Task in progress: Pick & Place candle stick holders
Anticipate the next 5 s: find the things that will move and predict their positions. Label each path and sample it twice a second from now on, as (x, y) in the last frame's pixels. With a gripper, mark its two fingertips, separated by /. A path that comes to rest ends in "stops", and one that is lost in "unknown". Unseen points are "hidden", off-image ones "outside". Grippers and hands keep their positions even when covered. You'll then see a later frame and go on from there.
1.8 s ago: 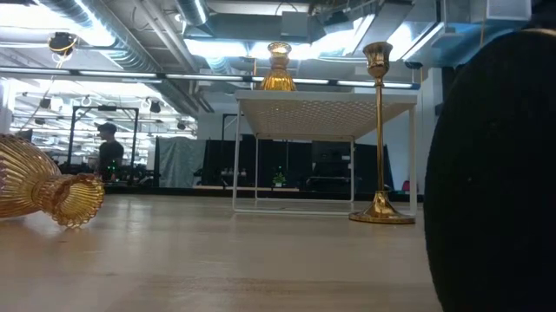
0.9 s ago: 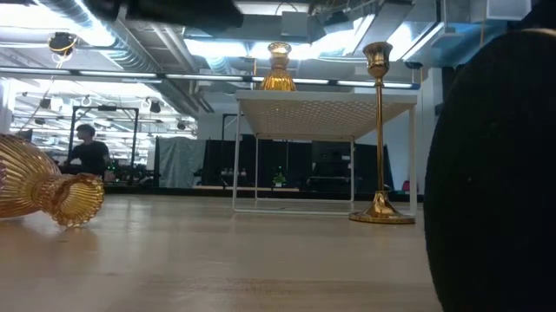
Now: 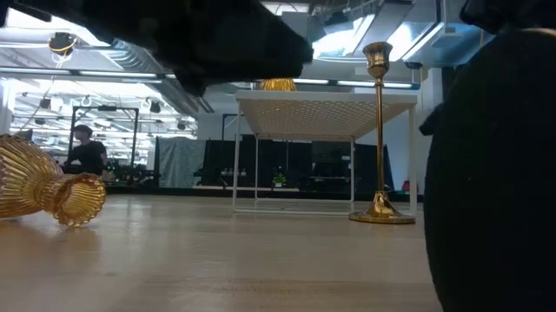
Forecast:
tall brass candlestick: (380, 134) (380, 134) (380, 133) (381, 126) (385, 115) (379, 94) (370, 58) (377, 54) (370, 40) hidden hidden
robot's left gripper: (302, 72)/(312, 61) (305, 87)/(313, 76) (303, 90)/(311, 80) (301, 95)/(309, 86) (301, 96)/(309, 87) (319, 57)/(330, 43) (372, 65)/(386, 48) (403, 46)/(415, 33) (404, 15)/(405, 13) outside outside
robot's right gripper: (425, 125)/(420, 132) (381, 126)/(392, 130) (356, 144)/(365, 147) (368, 160)/(368, 161) (370, 157)/(369, 158) (359, 122)/(358, 123) (345, 93)/(345, 95) (349, 93)/(348, 95) (364, 75)/(357, 86) outside outside

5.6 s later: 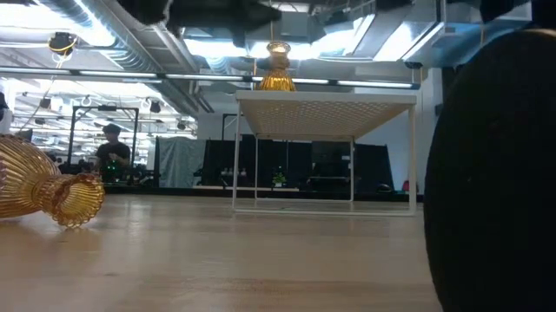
tall brass candlestick: (272, 19) (274, 31) (276, 44) (276, 55) (268, 59) (273, 64) (276, 67) stops
robot's left gripper: (282, 16)/(282, 15) (290, 63)/(291, 63) (302, 66)/(302, 66) (278, 53)/(279, 52) (280, 55)/(280, 54) (283, 62)/(283, 61) (285, 67)/(286, 67) (285, 70)/(286, 68) (284, 71)/(288, 63) (269, 67)/(276, 57) (243, 67)/(244, 51)

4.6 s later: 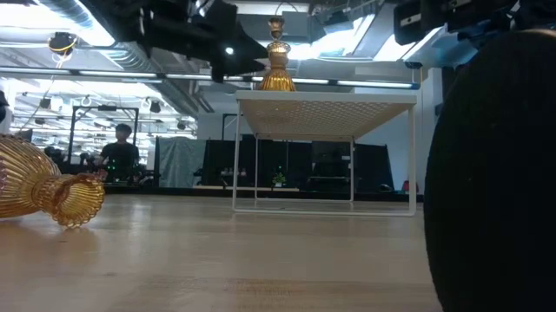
robot's left gripper: (265, 66)/(271, 55) (246, 58)/(245, 40) outside outside outside outside outside (90, 3)/outside outside outside outside

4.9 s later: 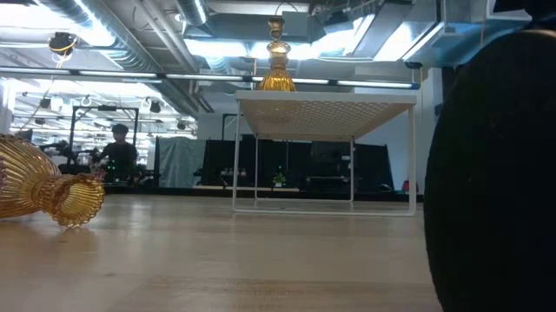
pink ribbed glass candle holder: hidden hidden hidden (5, 176) (17, 178) (36, 179) (50, 181) (65, 183) (83, 187) (102, 192) (106, 192)
robot's left gripper: outside outside outside outside outside outside outside outside outside outside (8, 160)/(1, 93)
robot's right gripper: outside outside outside outside outside outside outside/(369, 21) (368, 55)/(360, 87) (348, 55)/(336, 102) stops

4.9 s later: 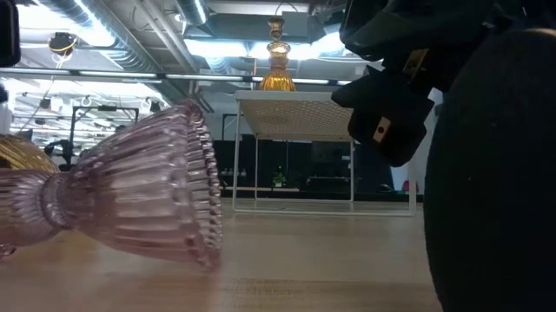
pink ribbed glass candle holder: (108, 192) (100, 192) (61, 178) (109, 175) (163, 176) (240, 191) (295, 202) (314, 206) (347, 216) (374, 221) (390, 221)
robot's left gripper: outside outside outside outside outside outside outside outside outside/(20, 150) (155, 271)/(200, 139) (175, 252)/(202, 187)
robot's right gripper: (348, 50)/(335, 99) (354, 49)/(339, 98) (357, 48)/(341, 98) (355, 49)/(340, 98) (356, 51)/(341, 100) (357, 54)/(342, 103) (357, 59)/(342, 106) (484, 15)/(439, 92) outside/(501, 28) outside/(515, 55) outside

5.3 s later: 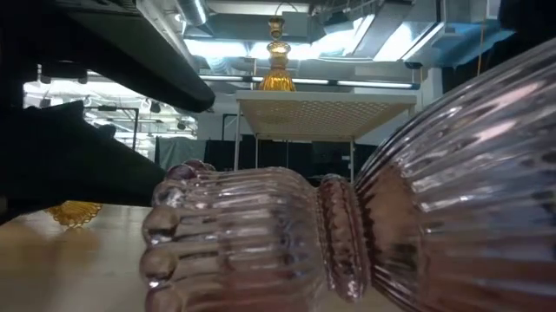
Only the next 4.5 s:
pink ribbed glass candle holder: (400, 221) (400, 221) (400, 221) (400, 221) (394, 221) (378, 221) (326, 212) (313, 208) (304, 199) (290, 134)
robot's left gripper: (140, 260)/(163, 197) (110, 245)/(121, 176) (88, 217)/(73, 148) (28, 224)/outside (4, 227)/outside outside outside outside outside outside
robot's right gripper: outside outside outside outside outside outside (302, 17)/(399, 185) outside/(427, 196) (326, 100)/(357, 148) outside

